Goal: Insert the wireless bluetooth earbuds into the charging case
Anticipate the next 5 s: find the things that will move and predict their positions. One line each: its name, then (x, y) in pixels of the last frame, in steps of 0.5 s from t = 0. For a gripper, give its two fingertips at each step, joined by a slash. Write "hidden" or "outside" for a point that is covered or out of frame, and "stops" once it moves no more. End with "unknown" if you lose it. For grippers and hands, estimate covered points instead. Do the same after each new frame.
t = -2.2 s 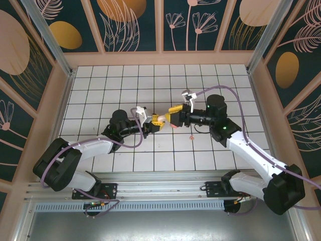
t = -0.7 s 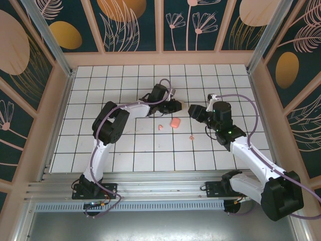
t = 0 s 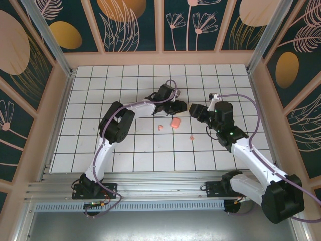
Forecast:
robot's left gripper: (182, 111)/(186, 109) (176, 110)/(182, 110) (165, 106)/(172, 107) (167, 115)/(177, 117) (170, 117)/(179, 120) (171, 119)/(180, 123) (170, 120)/(178, 124) (168, 121)/(176, 125) (167, 122)/(174, 125) (167, 122)/(173, 126) (172, 126)/(175, 132)
robot's right gripper: (191, 106)/(198, 107) (191, 106)/(199, 108) (193, 107)/(200, 109) (193, 108)/(200, 110) (193, 108)/(200, 110) (193, 108)/(200, 110) (193, 108)/(201, 110) (193, 108)/(201, 110) (194, 108)/(201, 110) (196, 109)/(203, 111) (194, 119)/(199, 122)

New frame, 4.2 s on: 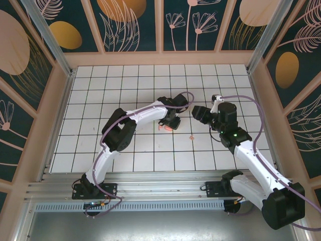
pink charging case: (170, 126) (172, 126) (174, 127) (176, 128) (179, 129) (180, 128) (181, 127) (182, 122) (183, 118) (182, 119) (180, 122)
robot's left gripper: (167, 122)/(173, 126) (169, 124)/(173, 129) (174, 127)/(176, 134) (177, 128)/(178, 135) (178, 128)/(179, 135) (177, 128)/(178, 135) (178, 128)/(179, 135) (178, 117)/(182, 129) (175, 118)/(178, 129) (177, 119)/(178, 130) (178, 122)/(178, 128)
robot's right gripper: (194, 108)/(202, 110) (198, 111)/(204, 113) (191, 124)/(196, 127) (182, 133)/(185, 135) (179, 133)/(181, 135) (177, 132)/(179, 134) (178, 131)/(178, 132) (184, 124)/(185, 124) (186, 119)/(187, 118) (185, 123)/(186, 121) (182, 127)/(182, 125)

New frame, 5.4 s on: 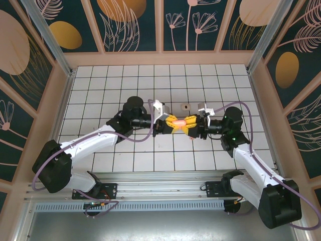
robot's right gripper: (182, 127)/(182, 123) (183, 123)/(185, 115) (179, 126)/(180, 118) (178, 127)/(179, 120) (178, 125)/(178, 122) (183, 124)/(183, 122) (182, 125)/(182, 122) (182, 125)/(182, 122) (182, 125)/(181, 123) (181, 125)/(181, 122) (181, 125)/(181, 118)

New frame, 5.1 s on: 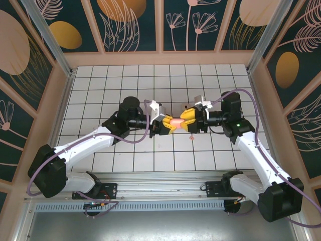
pink charging case: (177, 123) (176, 121) (174, 121) (166, 120) stops
robot's left gripper: (176, 124)/(176, 128) (174, 124)/(175, 128) (172, 123)/(173, 126) (164, 123)/(165, 126) stops
robot's right gripper: (181, 124)/(181, 117) (180, 117)/(181, 111) (180, 114)/(183, 108) (185, 109)/(191, 107) (191, 126)/(197, 127) (189, 137)/(196, 138) (187, 138)/(192, 139) (184, 130)/(191, 130) (184, 132)/(190, 133) (187, 137)/(194, 137) (185, 143)/(191, 143)

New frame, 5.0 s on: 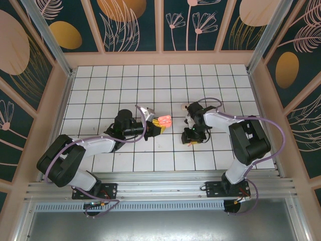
pink earbud: (191, 144) (189, 143) (188, 143) (188, 143) hidden hidden hidden hidden (169, 118) (167, 118) (165, 118)
robot's right gripper: (185, 143)/(192, 143) (186, 141)/(193, 140) (184, 140)/(190, 140) (184, 140)/(190, 140) (184, 143)/(191, 142) (186, 144)/(190, 143) (186, 140)/(189, 139) (175, 116)/(178, 115) (171, 121)/(173, 119) (168, 119)/(170, 118) (168, 120)/(170, 119)

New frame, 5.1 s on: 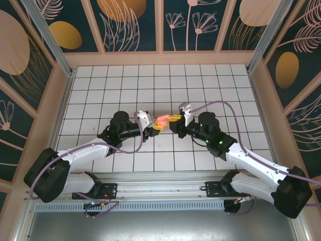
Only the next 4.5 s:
pink charging case: (162, 121) (164, 120) (164, 119) (161, 116) (149, 113) (139, 111) (137, 111) stops
pink earbud: (165, 118) (166, 118) (167, 119) (164, 116) (152, 113) (142, 111) (140, 111) stops
robot's left gripper: (162, 123)/(163, 126) (162, 123)/(164, 126) (163, 122)/(164, 125) (163, 120)/(164, 123) (150, 117)/(152, 118) (138, 115)/(140, 116) stops
robot's right gripper: (168, 120)/(170, 119) (166, 122)/(170, 119) (167, 121)/(173, 114) (170, 117)/(176, 113) (169, 115)/(176, 113) (163, 124)/(169, 123) (159, 126)/(164, 126) (158, 126)/(162, 126) (158, 126)/(161, 125) (159, 128)/(163, 128)

